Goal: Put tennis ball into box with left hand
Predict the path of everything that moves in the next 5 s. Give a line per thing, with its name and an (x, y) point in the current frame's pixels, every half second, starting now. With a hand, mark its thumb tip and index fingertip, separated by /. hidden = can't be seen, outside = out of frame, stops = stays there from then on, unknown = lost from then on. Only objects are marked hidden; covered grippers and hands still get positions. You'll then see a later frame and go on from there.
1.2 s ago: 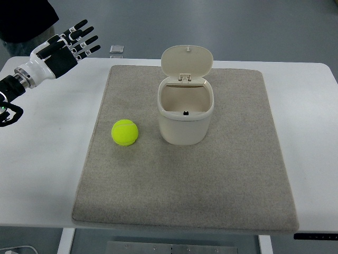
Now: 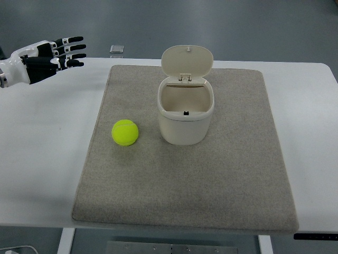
yellow tennis ball: (125, 132) (125, 132) (125, 132) (125, 132) (125, 132) (124, 132) (116, 122) (136, 100) (161, 85) (176, 94) (182, 101)
left robot hand: (83, 64)/(83, 39) (74, 102)/(97, 59) (77, 134)/(116, 93) (101, 149)/(139, 118) (112, 150)/(147, 123) (117, 145)/(139, 129) (110, 136)/(133, 119) (127, 112)/(155, 97) (150, 94)/(182, 83) (159, 97)/(196, 85) (158, 97)/(200, 81)

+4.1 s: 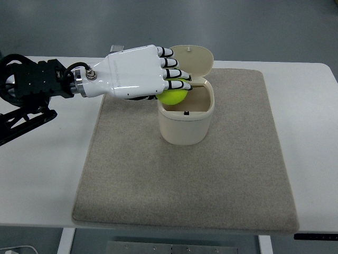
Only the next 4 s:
yellow tennis ball: (172, 89) (177, 96) (183, 102) (189, 109) stops
left robot hand: (160, 97)/(192, 88) (159, 97)/(197, 84) (158, 97)/(201, 80) (157, 97)/(205, 75) (125, 73)/(153, 46) (93, 48)/(101, 17) (74, 38)/(75, 7) (76, 48)/(91, 24) (78, 55)/(100, 34)

